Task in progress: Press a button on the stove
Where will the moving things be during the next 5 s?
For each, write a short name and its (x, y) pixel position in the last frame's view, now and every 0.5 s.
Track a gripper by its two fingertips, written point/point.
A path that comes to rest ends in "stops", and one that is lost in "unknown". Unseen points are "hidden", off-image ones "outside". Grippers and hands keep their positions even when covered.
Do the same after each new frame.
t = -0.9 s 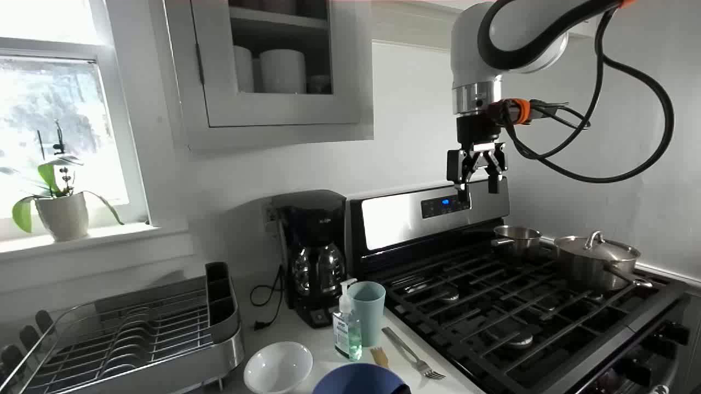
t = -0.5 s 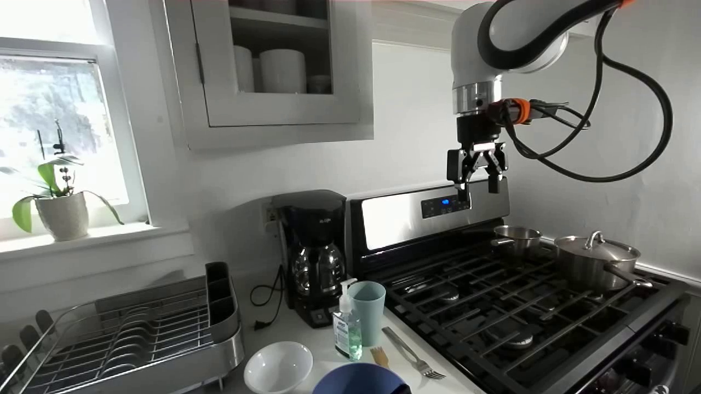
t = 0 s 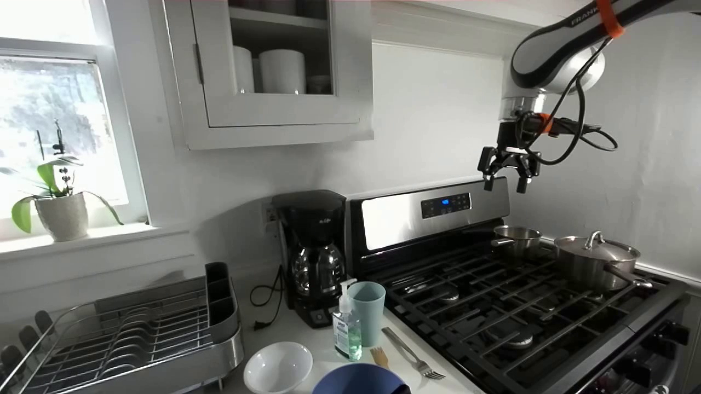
gripper: (519, 192)/(489, 191) (549, 201)/(519, 194) (540, 208)/(511, 197) (530, 206)/(503, 194) (499, 201)/(485, 193) (473, 202)/(472, 201) (462, 200)/(462, 200) (455, 200)/(455, 200) stops

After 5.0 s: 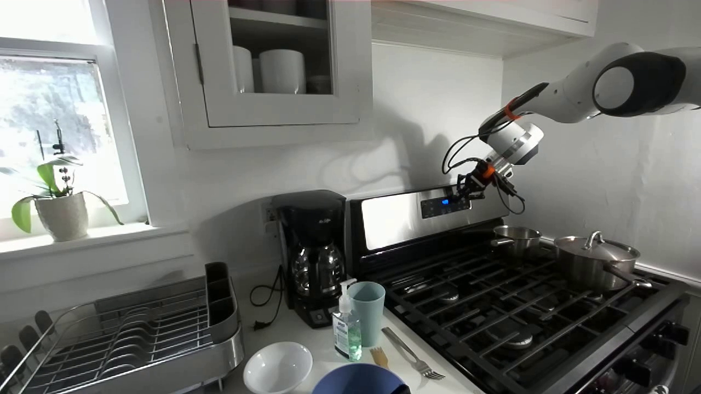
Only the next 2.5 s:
gripper: (456, 203)/(455, 203) (456, 203)/(455, 203) (456, 203)/(456, 202) (470, 201)/(470, 201) (497, 192)/(496, 191) (523, 176)/(515, 176)

